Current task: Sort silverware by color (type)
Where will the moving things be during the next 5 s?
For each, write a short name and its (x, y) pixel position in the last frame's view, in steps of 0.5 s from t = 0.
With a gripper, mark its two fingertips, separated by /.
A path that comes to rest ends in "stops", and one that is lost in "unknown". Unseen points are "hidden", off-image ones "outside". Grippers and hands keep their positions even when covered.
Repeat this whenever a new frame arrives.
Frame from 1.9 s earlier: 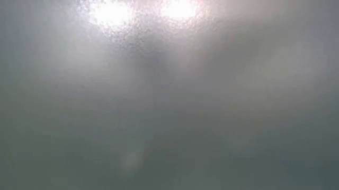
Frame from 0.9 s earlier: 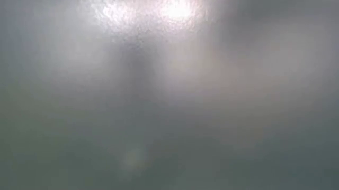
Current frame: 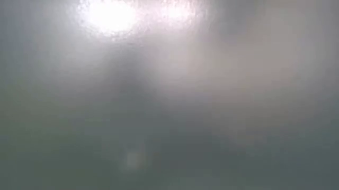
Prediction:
robot's left gripper: (143, 105)/(147, 105) (142, 114)/(147, 114) (137, 118)/(138, 118) (140, 101)/(140, 101) (135, 94)/(135, 94) (146, 99)/(147, 99) (152, 109)/(151, 109) (158, 110)/(156, 110) (155, 115)/(152, 116) (159, 113)/(156, 114) (159, 113)/(155, 114)
robot's right gripper: (216, 30)/(212, 45) (230, 37)/(223, 53) (246, 42)/(238, 56) (200, 55)/(203, 58) (188, 72)/(194, 73) (197, 80)/(201, 82) (219, 87)/(220, 85) stops

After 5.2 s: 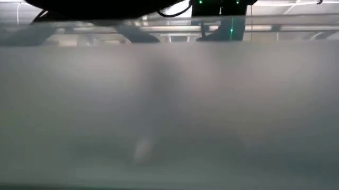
frosted translucent plastic bin: (174, 102) (190, 104) (180, 104) (176, 103) stops
robot's left gripper: (154, 115)/(150, 116) (155, 115)/(153, 115) (141, 117)/(138, 116) (141, 112)/(139, 112) (144, 114)/(140, 114) (143, 122)/(140, 122) (143, 117)/(143, 117) (148, 80)/(148, 80) (137, 76)/(137, 76) (151, 69)/(152, 68) (156, 64)/(156, 63)
robot's right gripper: (220, 87)/(220, 85) (220, 87)/(220, 85) (220, 87)/(220, 85) (220, 87)/(220, 85) (220, 87)/(220, 85) (220, 87)/(220, 85) (221, 87)/(221, 85) (185, 87)/(189, 89) (151, 58)/(157, 65) (149, 54)/(156, 62) (154, 60)/(161, 66)

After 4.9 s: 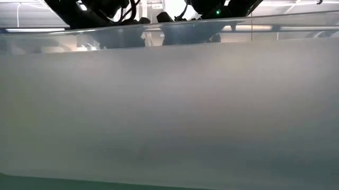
robot's left gripper: (154, 65)/(155, 64) (157, 63)/(157, 63) (156, 62)/(160, 56) (126, 85)/(129, 85) (132, 86)/(134, 86) (143, 100)/(146, 100) (152, 114)/(155, 116) (146, 127)/(149, 128) (150, 121)/(151, 121) (147, 97)/(147, 97) (143, 81)/(143, 81)
robot's right gripper: (154, 61)/(161, 67) (157, 62)/(158, 63) (161, 60)/(162, 61) (171, 28)/(171, 31) (183, 48)/(183, 57) (203, 49)/(202, 62) (221, 67)/(219, 74) (221, 68)/(218, 75) (212, 73)/(212, 77) (165, 77)/(171, 82) (152, 64)/(157, 72)

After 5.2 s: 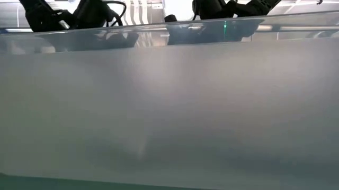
robot's left gripper: (147, 76)/(147, 76) (155, 73)/(155, 73) (155, 70)/(155, 70) (159, 68)/(160, 66) (159, 68)/(161, 65) (157, 74)/(159, 71) (105, 109)/(106, 109) (13, 104)/(7, 104) (14, 123)/(9, 124) (25, 131)/(20, 132) (44, 130)/(43, 130)
robot's right gripper: (152, 62)/(157, 70) (154, 63)/(159, 70) (158, 69)/(159, 70) (168, 69)/(168, 69) (212, 64)/(212, 64) (235, 89)/(235, 89) (233, 91)/(234, 89) (232, 92)/(234, 88) (220, 80)/(225, 78) (212, 51)/(217, 52) (210, 43)/(215, 46)

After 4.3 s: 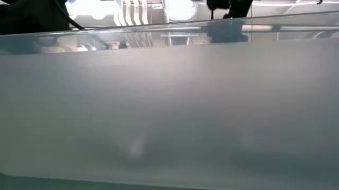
robot's left gripper: (18, 130)/(14, 131) (33, 132)/(32, 132) (88, 116)/(88, 116) (145, 77)/(145, 77) (160, 58)/(160, 58) (166, 53)/(166, 53) (167, 51)/(168, 50) (167, 53)/(169, 51) (167, 54)/(169, 52) (159, 74)/(160, 72) (139, 94)/(138, 93)
robot's right gripper: (214, 61)/(219, 61) (211, 43)/(216, 45) (205, 55)/(210, 57) (165, 49)/(170, 58) (159, 48)/(164, 58) (161, 53)/(163, 55) (167, 58)/(167, 58) (216, 67)/(216, 67) (249, 97)/(249, 97) (244, 99)/(246, 97) (223, 83)/(226, 83)

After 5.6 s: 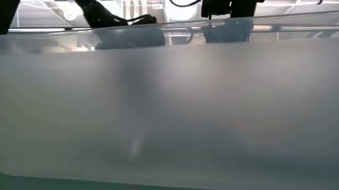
robot's left gripper: (156, 114)/(154, 113) (159, 133)/(156, 134) (149, 142)/(149, 142) (136, 129)/(136, 129) (122, 110)/(122, 110) (122, 99)/(122, 99) (127, 120)/(127, 121) (127, 133)/(127, 133) (132, 110)/(132, 110) (149, 69)/(149, 69) (166, 59)/(166, 59)
robot's right gripper: (222, 79)/(225, 80) (222, 79)/(225, 80) (225, 80)/(228, 80) (227, 77)/(230, 78) (204, 52)/(208, 55) (197, 52)/(201, 56) (204, 57)/(208, 60) (207, 59)/(210, 62) (215, 67)/(218, 69) (177, 55)/(181, 62) (177, 49)/(181, 56)

